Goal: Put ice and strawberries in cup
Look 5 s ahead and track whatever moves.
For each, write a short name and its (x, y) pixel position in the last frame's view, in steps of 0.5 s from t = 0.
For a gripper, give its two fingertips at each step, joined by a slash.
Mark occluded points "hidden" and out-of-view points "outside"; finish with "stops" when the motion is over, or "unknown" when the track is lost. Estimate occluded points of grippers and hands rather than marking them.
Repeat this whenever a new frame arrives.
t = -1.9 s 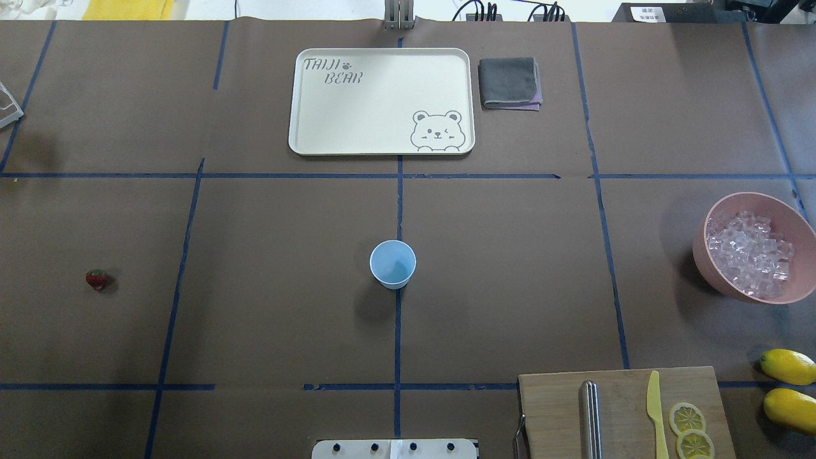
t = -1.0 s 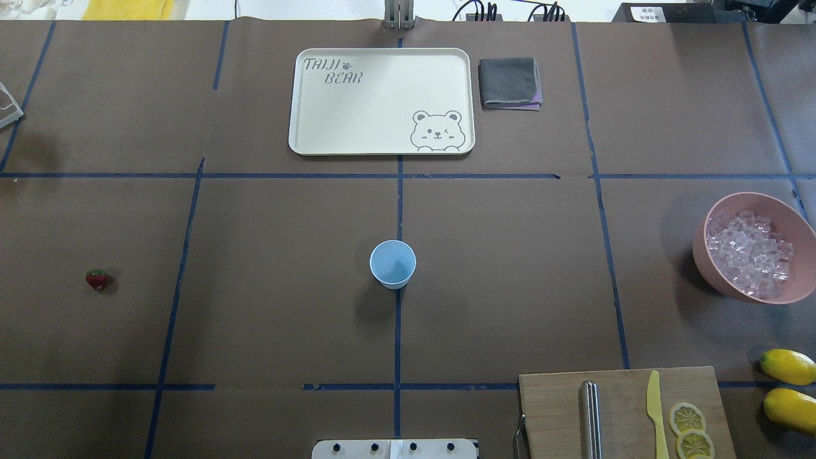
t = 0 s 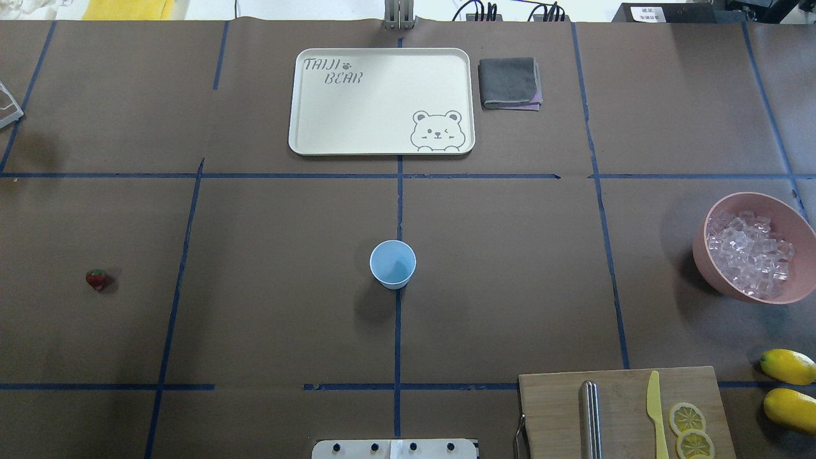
clear ice cube: (731, 246) (731, 246) (731, 246) (731, 246) (731, 246) (731, 246) (731, 246) (724, 236) (706, 207) (688, 178) (626, 176)
robot's right gripper: outside outside (760, 218)/(799, 193) (736, 232)/(773, 209) (729, 243)/(758, 223) (728, 248)/(753, 231) (730, 249)/(752, 234) (737, 247)/(746, 240) (739, 230)/(748, 224) (702, 177)/(713, 173) (570, 184)/(582, 182)

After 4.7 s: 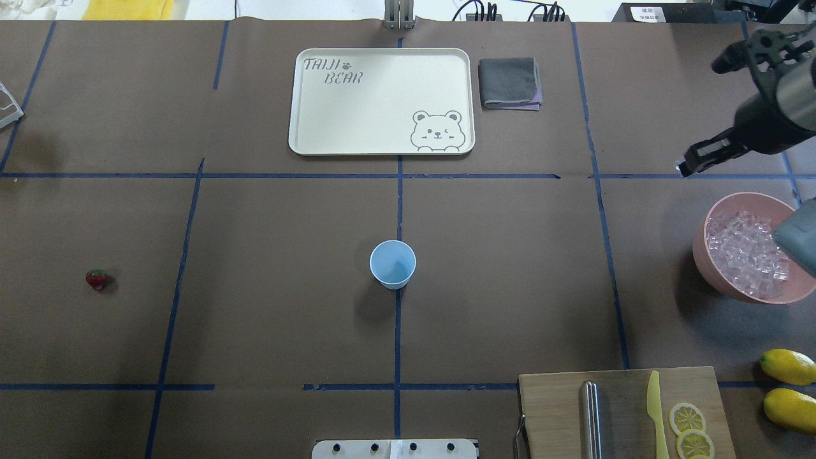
clear ice cube: (681, 167) (589, 181) (498, 196) (406, 210) hidden hidden hidden hidden hidden hidden (386, 272)
robot's right gripper: (653, 170)/(665, 167) (524, 197)/(536, 195) (450, 205)/(464, 204) (402, 207)/(415, 206) (372, 216)/(384, 215) (378, 231)/(390, 230) (386, 252)/(399, 250) (392, 268)/(406, 266) (376, 271)/(413, 266) (370, 261)/(424, 255) (421, 219)/(476, 211)

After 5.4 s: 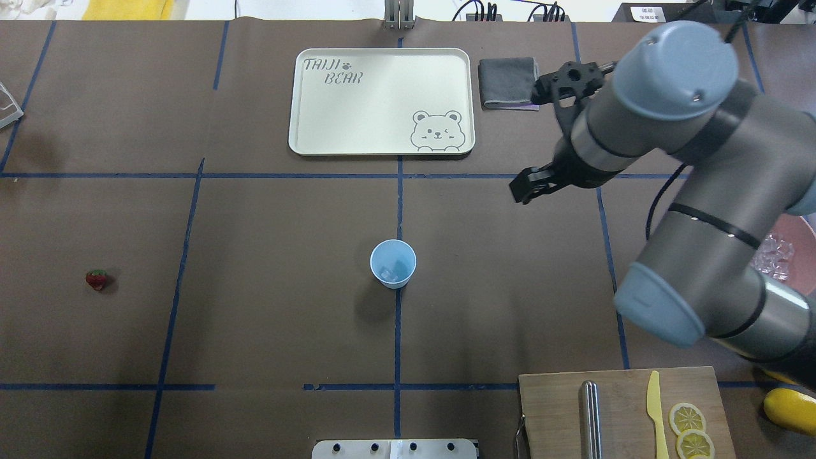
clear ice cube: hidden hidden (751, 245) (751, 245) (751, 245) (751, 245) (753, 243) (755, 241) (757, 238) (731, 200) (673, 177)
robot's right gripper: (522, 198)/(576, 182) (654, 196)/(703, 176) (756, 226)/(808, 214) (758, 228)/(805, 223) (744, 237)/(784, 232) (748, 246)/(787, 241) (751, 248)/(785, 243) (757, 246)/(772, 244) (756, 237)/(770, 235) (733, 198)/(747, 196) (664, 176)/(678, 173)

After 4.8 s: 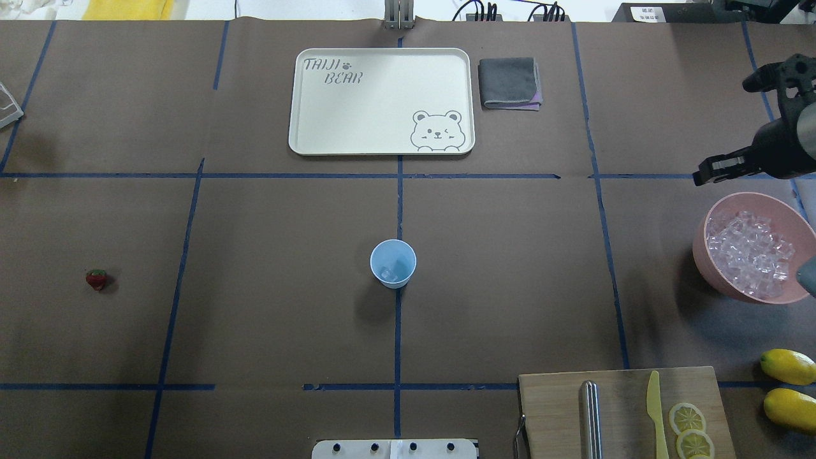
clear ice cube: (697, 180) (622, 172) hidden hidden hidden hidden (395, 266) stops
robot's right gripper: (694, 180)/(709, 178) (587, 175)/(601, 173) (469, 206)/(484, 205) (405, 238)/(421, 237) (385, 247)/(401, 246) (373, 250)/(412, 247) (383, 241)/(437, 237) (499, 202)/(552, 189) (632, 193)/(681, 174) (720, 228)/(766, 210) (744, 246)/(793, 234)

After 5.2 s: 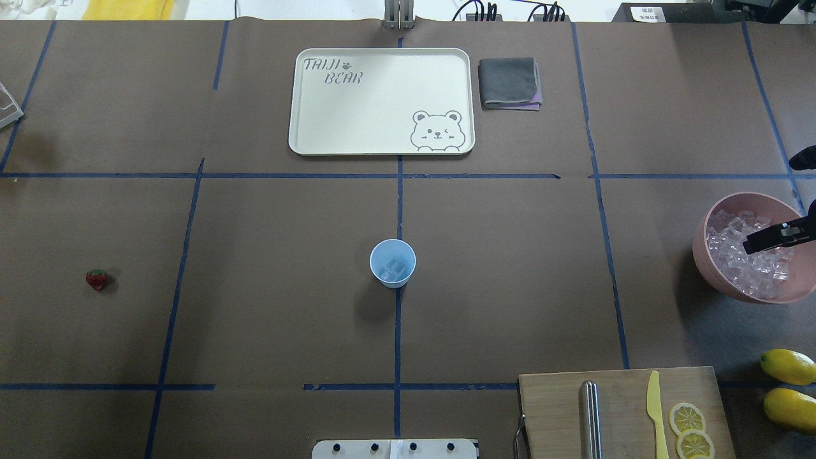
clear ice cube: (757, 264) (757, 264) (757, 264) (757, 264) (757, 264) (757, 264) (757, 264) (757, 264) (752, 259) (677, 198) hidden
robot's right gripper: (747, 248)/(794, 238) (752, 252)/(796, 244) (754, 255)/(794, 248) (751, 256)/(789, 249) (749, 259)/(781, 253) (747, 263)/(776, 257) (750, 269)/(778, 263) (757, 268)/(769, 265) (748, 256)/(760, 253) (680, 203)/(692, 200) (532, 194)/(545, 193)

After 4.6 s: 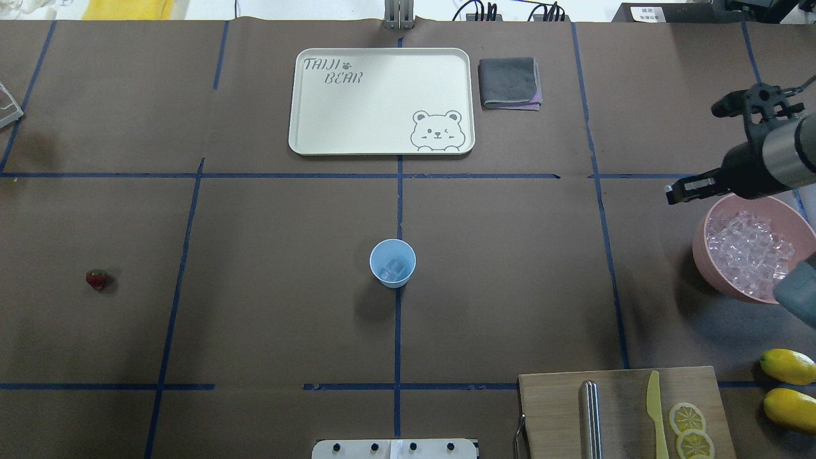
clear ice cube: (668, 191) hidden hidden hidden hidden hidden (394, 274) stops
robot's right gripper: (666, 199)/(678, 197) (513, 197)/(526, 196) (392, 212)/(406, 212) (381, 240)/(394, 240) (384, 257)/(400, 256) (371, 259)/(420, 258) (433, 190)/(489, 187) (600, 117)/(651, 104) (793, 136)/outside outside outside

